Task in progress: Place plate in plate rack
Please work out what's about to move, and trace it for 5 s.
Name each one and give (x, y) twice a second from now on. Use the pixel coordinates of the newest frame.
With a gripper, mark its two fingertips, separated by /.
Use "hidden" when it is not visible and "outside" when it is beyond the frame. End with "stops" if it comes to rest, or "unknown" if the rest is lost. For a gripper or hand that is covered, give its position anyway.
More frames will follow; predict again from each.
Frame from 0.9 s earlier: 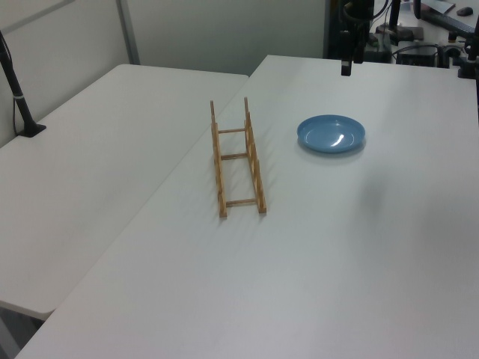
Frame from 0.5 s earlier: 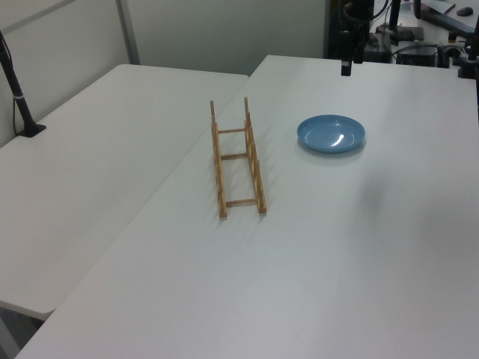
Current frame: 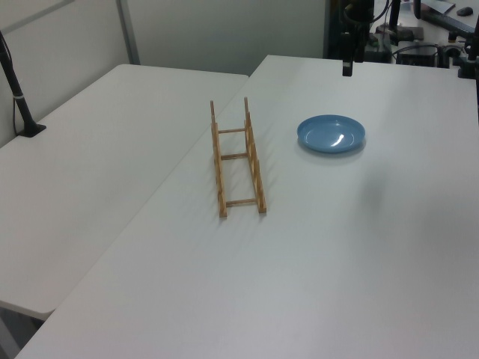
blue plate: (331, 134) (331, 134) (331, 134) (331, 134) (331, 134) (331, 134) (331, 134) (330, 133) (327, 130) (318, 109) (299, 71)
gripper: (357, 63)/(346, 76) (355, 61)/(347, 73) (350, 72)/(342, 84) (353, 91)/(347, 102) (347, 111)/(342, 118) (340, 113)/(336, 118) (337, 115)/(335, 118) (337, 118)/(336, 120) (335, 116)/(334, 117) (326, 91)/(325, 92) (305, 38)/(304, 39)

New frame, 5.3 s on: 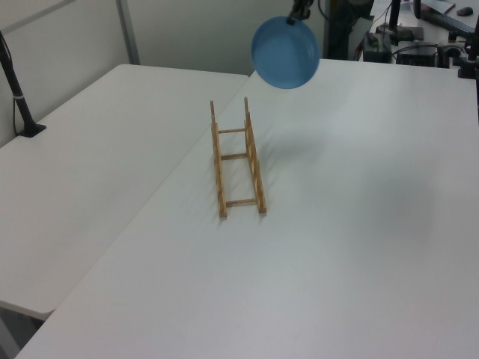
blue plate: (285, 52) (261, 55) (247, 72) (243, 80) (240, 89) (239, 101) (248, 113) stops
gripper: (288, 20)/(288, 21) (263, 17)/(262, 18) (249, 33)/(249, 34) (244, 37)/(244, 39) (239, 52)/(239, 53) (235, 59)/(235, 63) (232, 53)/(231, 79) (232, 58)/(222, 90) (235, 77)/(215, 100) (294, 86)/(269, 99) (348, 65)/(332, 79)

